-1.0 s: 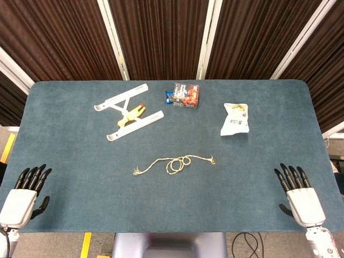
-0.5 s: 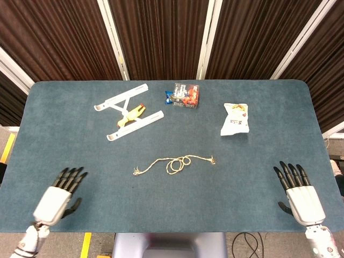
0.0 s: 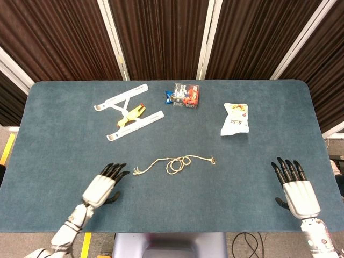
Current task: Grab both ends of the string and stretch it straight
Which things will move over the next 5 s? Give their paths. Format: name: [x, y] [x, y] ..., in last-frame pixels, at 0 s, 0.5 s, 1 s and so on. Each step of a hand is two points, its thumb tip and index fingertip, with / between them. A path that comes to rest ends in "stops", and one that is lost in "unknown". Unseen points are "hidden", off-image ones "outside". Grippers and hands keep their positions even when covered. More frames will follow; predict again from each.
left robot hand: [119, 192]/[129, 172] [135, 180]/[141, 170] [137, 177]/[140, 170] [136, 176]/[138, 171] [135, 176]/[138, 172] [132, 177]/[134, 173] [129, 175]/[130, 172] [127, 174]/[128, 171] [126, 172]/[127, 169] [124, 172]/[126, 168] [118, 169]/[119, 166]
right robot hand: [276, 198]/[272, 163] [277, 198]/[273, 162] [277, 197]/[273, 162] [277, 196]/[273, 161] [275, 196]/[270, 161] [247, 184]/[242, 164] [223, 170]/[218, 159] [212, 163]/[209, 156] [210, 162]/[208, 157] [211, 161]/[210, 157] [219, 157]/[217, 153]

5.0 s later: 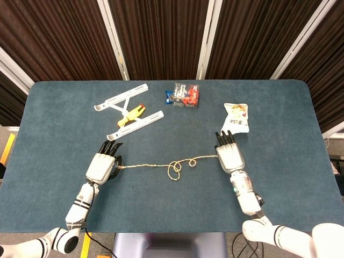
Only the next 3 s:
beige string: [174, 165] [177, 164] [176, 162] [180, 163] [183, 164] stops
left robot hand: [118, 169]/[119, 166] [98, 168]/[99, 164] [82, 168]/[83, 164] [80, 168]/[81, 164] [80, 169]/[81, 165] [83, 170]/[84, 167] [83, 171]/[87, 152]
right robot hand: [219, 157]/[217, 153] [250, 154]/[249, 149] [268, 156]/[266, 152] [277, 158]/[276, 154] [283, 160]/[282, 156] [281, 163]/[280, 159] [283, 167]/[280, 146]

